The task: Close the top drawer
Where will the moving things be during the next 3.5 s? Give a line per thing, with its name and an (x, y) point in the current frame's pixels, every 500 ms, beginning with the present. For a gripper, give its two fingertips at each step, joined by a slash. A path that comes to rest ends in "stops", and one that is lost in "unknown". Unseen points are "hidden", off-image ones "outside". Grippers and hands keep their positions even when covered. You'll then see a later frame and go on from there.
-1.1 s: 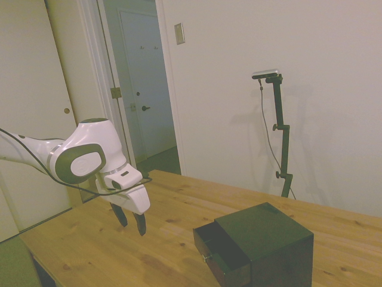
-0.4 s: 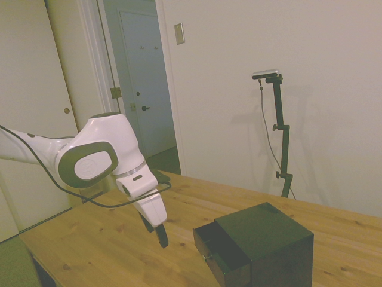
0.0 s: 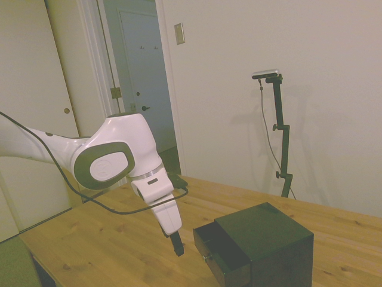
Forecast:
dark top drawer with metal knob: (230, 246) (230, 246) (230, 246) (230, 246) (230, 246) (240, 243) (248, 239) (255, 237)
robot gripper: (168, 237)/(180, 255) (178, 235)/(188, 250) (181, 242)/(186, 247) (189, 245)/(191, 247) (195, 250)/(197, 252) (210, 249)/(212, 251) (213, 246)/(215, 248) (212, 242)/(214, 244)

